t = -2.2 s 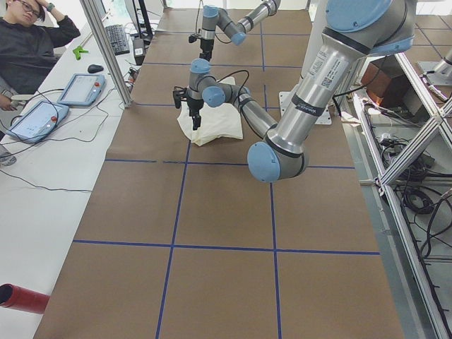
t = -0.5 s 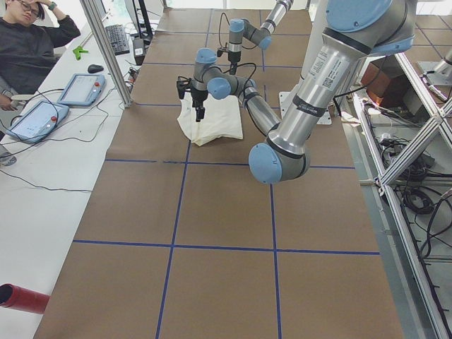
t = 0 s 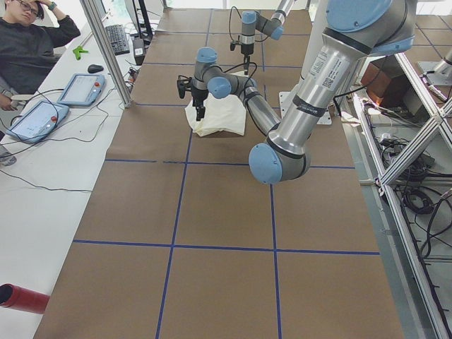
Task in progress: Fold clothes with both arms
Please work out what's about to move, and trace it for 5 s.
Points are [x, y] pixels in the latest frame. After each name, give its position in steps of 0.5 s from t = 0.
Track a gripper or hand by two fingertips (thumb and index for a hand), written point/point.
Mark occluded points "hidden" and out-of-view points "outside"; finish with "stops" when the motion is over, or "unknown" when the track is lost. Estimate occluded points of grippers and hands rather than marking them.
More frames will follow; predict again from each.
cream cloth garment: [219, 105] [229, 100] [239, 95] [240, 94] [239, 94] [239, 94] [239, 94] [239, 94] [239, 94] [235, 99] [230, 103]
robot's left gripper: [198, 121]/[195, 107] [199, 121]/[196, 108] [200, 121]/[197, 108] [224, 121]/[219, 108] [251, 120]/[243, 109] [255, 126]/[247, 116] [252, 129]/[245, 120] [250, 129]/[244, 122] [248, 127]/[245, 123] [240, 122]/[240, 122] [210, 126]/[210, 126]
robot's right gripper: [244, 76]/[244, 76] [268, 73]/[268, 73] [280, 73]/[279, 72] [263, 67]/[264, 63] [252, 62]/[253, 59] [250, 62]/[252, 60] stops

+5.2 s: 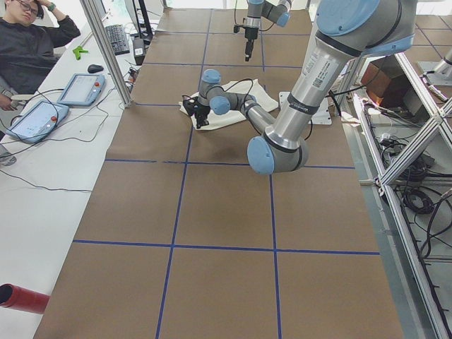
cream cloth garment: [229, 105] [222, 106] [214, 107] [210, 108] stops
robot's left gripper: [201, 128]/[201, 128] [183, 122]/[182, 121] [171, 120]/[171, 119] [168, 119]/[167, 117] [170, 121]/[167, 109] [183, 118]/[181, 104] [194, 116]/[192, 102] [196, 117]/[194, 103] stops
robot's right gripper: [248, 62]/[250, 59] [247, 63]/[249, 59] [247, 63]/[249, 59] [246, 63]/[248, 60] [244, 65]/[246, 61] [240, 74]/[242, 68] [242, 93]/[242, 83] [246, 101]/[246, 90] [248, 101]/[248, 89] [249, 100]/[249, 88] [248, 97]/[247, 85]

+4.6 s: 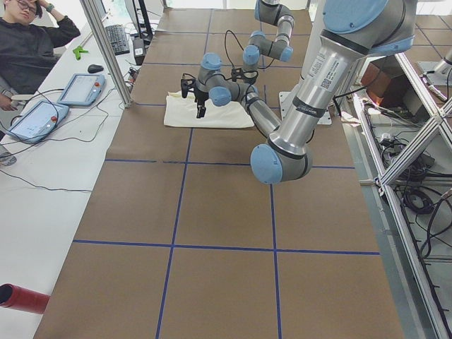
robot's left gripper: [198, 118]/[197, 103] [200, 118]/[198, 103] [201, 118]/[200, 104] [202, 117]/[200, 103] [213, 120]/[209, 105] [246, 122]/[238, 110] [258, 126]/[248, 115] [257, 127]/[248, 118] [256, 127]/[251, 121] stops
robot's right gripper: [250, 99]/[249, 87] [247, 96]/[246, 84] [243, 93]/[243, 80] [241, 83]/[240, 71] [239, 81]/[238, 70] stops

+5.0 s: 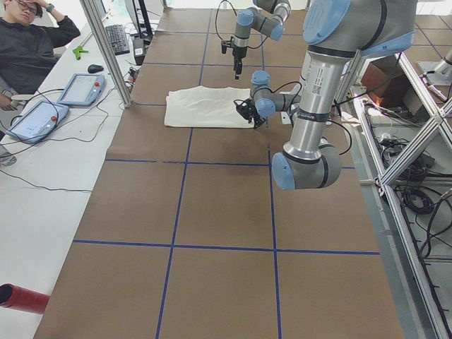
robot's right gripper: [237, 80]/[236, 72] [237, 80]/[235, 71] [239, 82]/[239, 74] [246, 90]/[250, 81] [247, 94]/[251, 86] [247, 99]/[251, 90] [247, 98]/[251, 90] [248, 98]/[252, 90] [248, 99]/[252, 91] [248, 98]/[251, 92] [247, 97]/[249, 94]

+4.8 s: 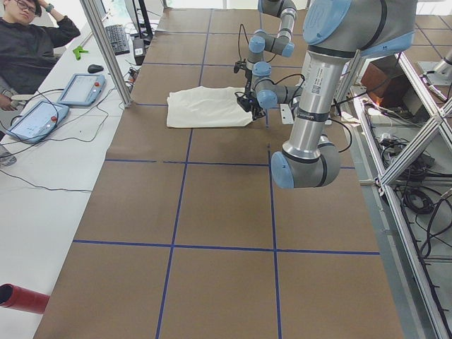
cream cloth garment: [211, 107] [212, 107] [212, 107] [213, 107] [219, 106] [225, 106] [227, 106] [220, 107] [214, 109] stops
robot's left gripper: [254, 120]/[254, 120] [254, 120]/[254, 120] [254, 120]/[254, 119] [255, 118]/[255, 118] [269, 110]/[269, 110] [276, 102]/[276, 102] [253, 98]/[253, 97] [218, 97]/[218, 97] [202, 109]/[201, 108] [194, 117]/[188, 106] [192, 118]/[188, 103]
robot's right gripper: [247, 97]/[250, 93] [247, 97]/[249, 94] [248, 94]/[248, 94] [249, 94]/[249, 94] [260, 88]/[260, 88] [262, 84]/[263, 84] [238, 80]/[238, 80] [212, 84]/[213, 83] [201, 92]/[202, 91] [191, 88]/[197, 83] [187, 80]/[194, 74]

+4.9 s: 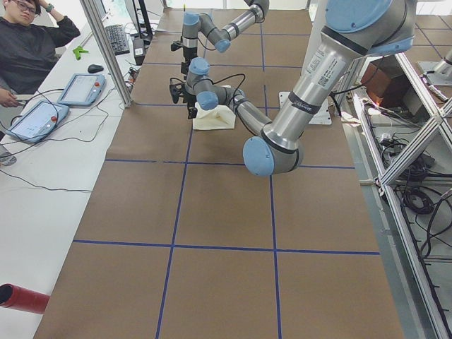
human hand on the left: [18, 100]/[23, 105] [16, 102]/[19, 107] [15, 103]/[15, 110] stops
robot's left gripper: [189, 118]/[185, 104] [209, 119]/[205, 104] [219, 120]/[214, 105] [225, 120]/[221, 105] [231, 120]/[228, 105] [242, 121]/[239, 106] [249, 118]/[246, 103] [247, 122]/[245, 106] [214, 132]/[215, 115] [186, 151]/[192, 135] [192, 192]/[202, 174]
robot's right gripper: [187, 81]/[194, 75] [188, 75]/[194, 69] [189, 70]/[195, 64] [189, 69]/[195, 63] [189, 68]/[195, 62] [188, 67]/[194, 61] [187, 66]/[193, 59] [187, 59]/[193, 53] [196, 45]/[198, 38] [211, 27]/[211, 20] [228, 15]/[227, 10]

